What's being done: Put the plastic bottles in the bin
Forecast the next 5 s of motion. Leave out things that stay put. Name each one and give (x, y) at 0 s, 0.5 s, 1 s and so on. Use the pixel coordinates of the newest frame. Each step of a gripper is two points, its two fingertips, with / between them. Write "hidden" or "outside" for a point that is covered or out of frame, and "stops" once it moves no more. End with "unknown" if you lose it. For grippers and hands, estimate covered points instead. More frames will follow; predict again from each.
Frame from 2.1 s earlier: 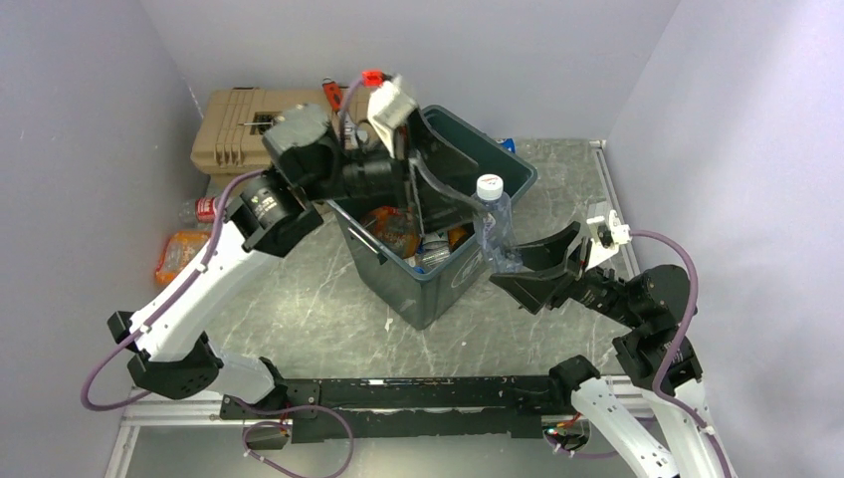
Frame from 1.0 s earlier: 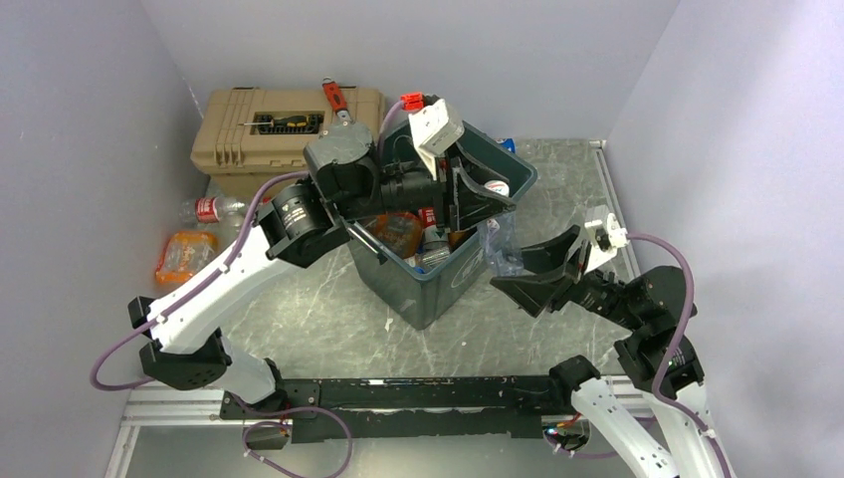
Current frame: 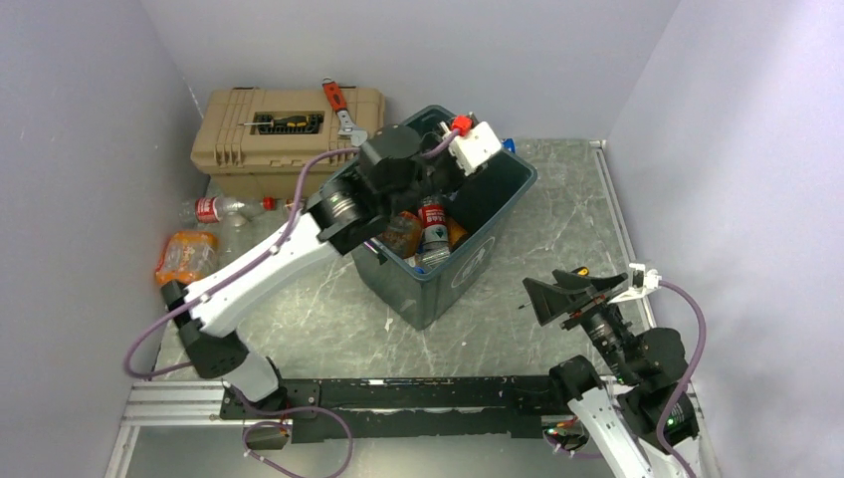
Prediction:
small clear bottle with white cap: hidden (437, 211) (438, 234) stops
large clear bottle with white cap: (549, 174) (549, 174) (549, 174) (549, 174) (549, 174) (549, 174) (549, 174) (549, 174) (549, 174) (571, 150) (616, 102)
robot's left gripper: (471, 138)/(482, 153) (452, 161)/(462, 172) (433, 154)/(464, 181) (249, 145)/(303, 146) (252, 189)/(303, 186) (251, 196)/(302, 195) (258, 199)/(308, 200) stops
robot's right gripper: (527, 277)/(554, 270) (518, 273)/(540, 280) (524, 270)/(545, 281) (534, 259)/(558, 281) (554, 230)/(570, 259) (546, 211)/(555, 242) (542, 174)/(549, 204) (542, 156)/(547, 183) (543, 169)/(544, 181) (583, 125)/(586, 139) (647, 80)/(650, 94)

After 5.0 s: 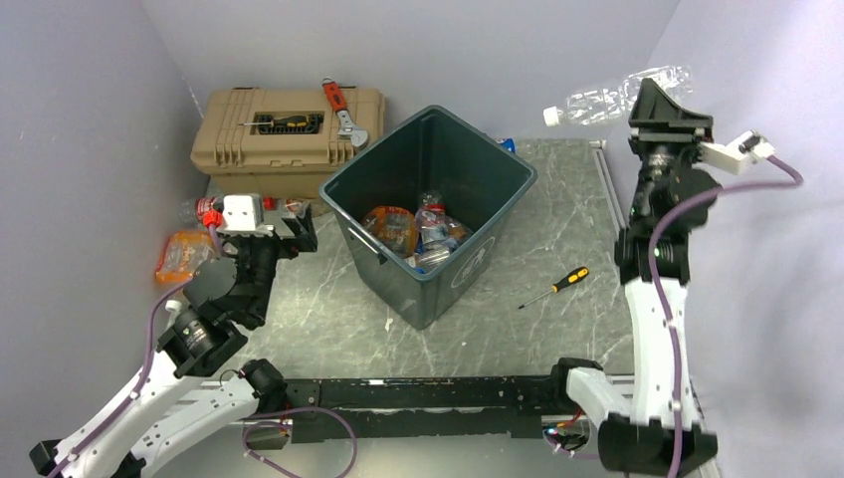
large clear bottle with white cap: (620, 98) (564, 184) (536, 226) (535, 230) (526, 217) (500, 228) (476, 319) (481, 348) (504, 329) (513, 320) (525, 307)
robot's left gripper: (260, 202)/(309, 203) (383, 177)/(409, 208) (484, 246)/(485, 280) (496, 272)/(495, 304) (500, 285)/(500, 296) (427, 213)/(433, 231) (423, 272)/(418, 287) (477, 275)/(468, 277) (496, 248)/(488, 249) (507, 248)/(498, 249) (519, 233)/(496, 246)
robot's right gripper: (649, 82)/(652, 95) (585, 163)/(587, 164) (549, 203)/(551, 196) (552, 209)/(554, 200) (552, 210)/(555, 200) (555, 252)/(569, 224) (538, 300)/(551, 267) (518, 301)/(523, 284) (503, 308)/(510, 301) (497, 323)/(501, 317) (500, 314)/(501, 309)

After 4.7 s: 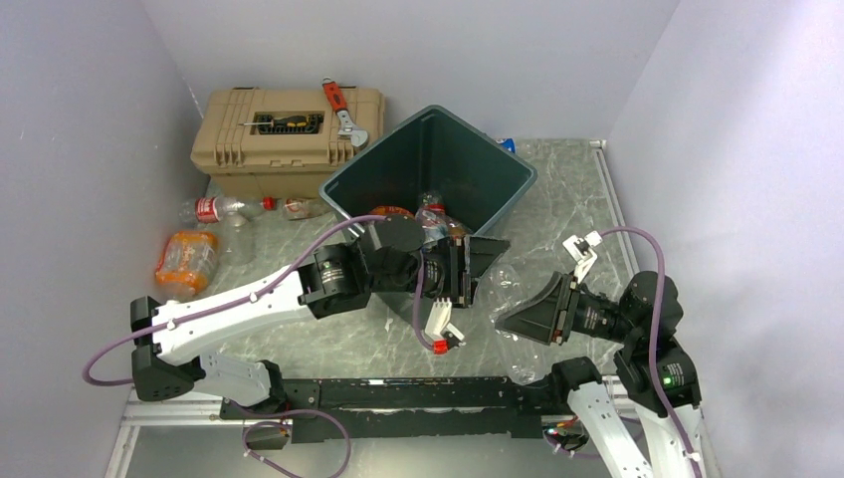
large clear bottle with white cap: (516, 320) (533, 295) (549, 273) (543, 269) (539, 268) (537, 267) (536, 267) (464, 167) (437, 165) (442, 209) (439, 211)
robot's left gripper: (508, 246)/(499, 248) (486, 173)/(493, 215) (448, 115)/(475, 171) (514, 199)/(528, 219) (528, 207)/(532, 237) (544, 216)/(546, 234) (547, 219)/(550, 230) (412, 71)/(425, 85) (457, 135)/(467, 143) (446, 172)/(469, 190) (353, 117)/(396, 137)
robot's right gripper: (496, 321)/(498, 317) (522, 307)/(526, 294) (527, 280)/(534, 268) (522, 279)/(529, 266) (514, 275)/(520, 263) (512, 277)/(517, 265) (510, 287)/(523, 259) (543, 284)/(569, 267) (544, 277)/(567, 291) (540, 280)/(561, 297) (547, 274)/(570, 295)

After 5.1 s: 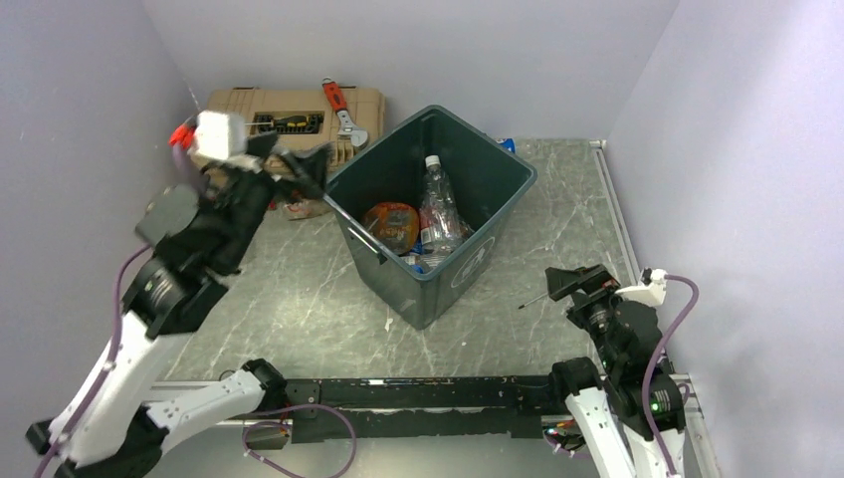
Pepsi bottle with blue label: (502, 147) (502, 147) (502, 147) (502, 147) (502, 147) (511, 145) (553, 117) (590, 109) (558, 154) (535, 197) (513, 241)
robot's left gripper: (284, 133)/(335, 142) (243, 210)/(291, 205) (242, 210)/(290, 204) (249, 208)/(297, 203) (250, 207)/(298, 203) (251, 208)/(299, 205) (245, 210)/(291, 205) (247, 212)/(293, 207) (321, 168)/(358, 186) (447, 186)/(449, 218) (490, 253)/(482, 293)
robot's right gripper: (549, 267)/(573, 290) (541, 233)/(556, 263) (536, 165)/(543, 195) (525, 138)/(531, 166) (519, 137)/(522, 160) (519, 149)/(522, 164) (563, 128)/(566, 144) (633, 95)/(639, 112) (597, 138)/(603, 141) (538, 213)/(543, 201) (527, 237)/(528, 220)

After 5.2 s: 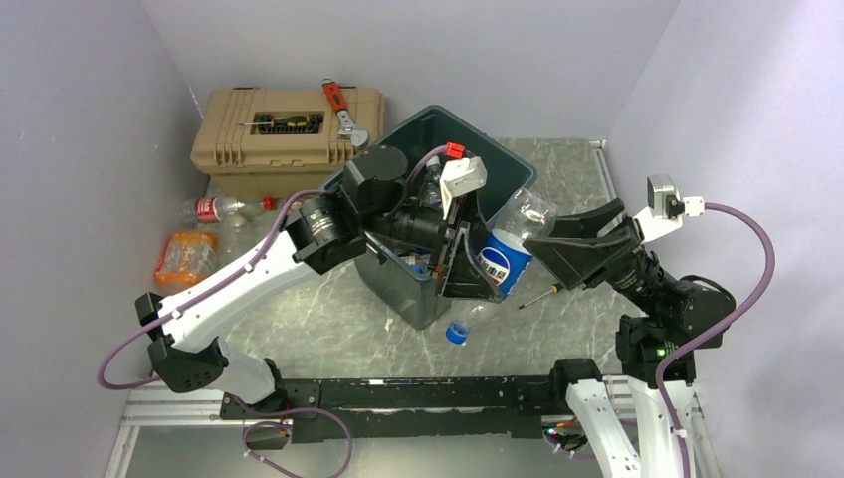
Pepsi bottle with blue label: (502, 263) (496, 244) (482, 199) (472, 167) (459, 154) (417, 116) (432, 159) (437, 200) (434, 244) stops
robot's left gripper: (504, 257)/(502, 295) (511, 265)/(511, 270) (488, 191)/(490, 204) (504, 173)/(507, 186) (464, 148)/(474, 161) (416, 113)/(430, 124) (434, 158)/(445, 167) (425, 155)/(455, 179) (325, 157)/(367, 183) (250, 230)/(297, 235) (254, 231)/(301, 232)
robot's right gripper: (526, 235)/(527, 219) (522, 244)/(525, 217) (519, 264)/(523, 234) (515, 255)/(515, 230) (515, 250)/(525, 226) (536, 257)/(559, 250) (571, 271)/(600, 284) (553, 267)/(580, 285) (546, 242)/(569, 266) (537, 210)/(553, 239) (522, 187)/(530, 214)

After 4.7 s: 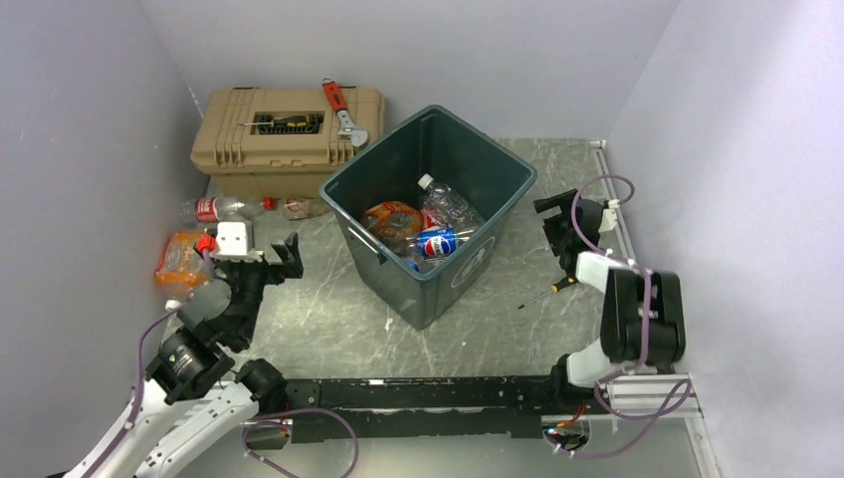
green plastic bottle: hidden hidden hidden hidden hidden hidden (595, 145) (564, 193) (542, 218) (536, 218) (530, 219)
robot's left gripper: (248, 231)/(295, 232) (259, 229)/(306, 231) (259, 230)/(305, 231) (256, 230)/(302, 231) (254, 230)/(301, 231) (249, 234)/(294, 233) (242, 217)/(286, 214) (360, 139)/(388, 151) (464, 159)/(469, 186) (513, 187)/(522, 222) (512, 178)/(528, 210)
robot's right gripper: (535, 201)/(547, 231) (511, 165)/(520, 189) (486, 179)/(499, 202) (477, 184)/(485, 201) (492, 191)/(500, 208) (550, 163)/(560, 183) (608, 144)/(618, 160) (564, 223)/(577, 203) (546, 242)/(555, 218) (545, 242)/(552, 219) (538, 243)/(545, 222)

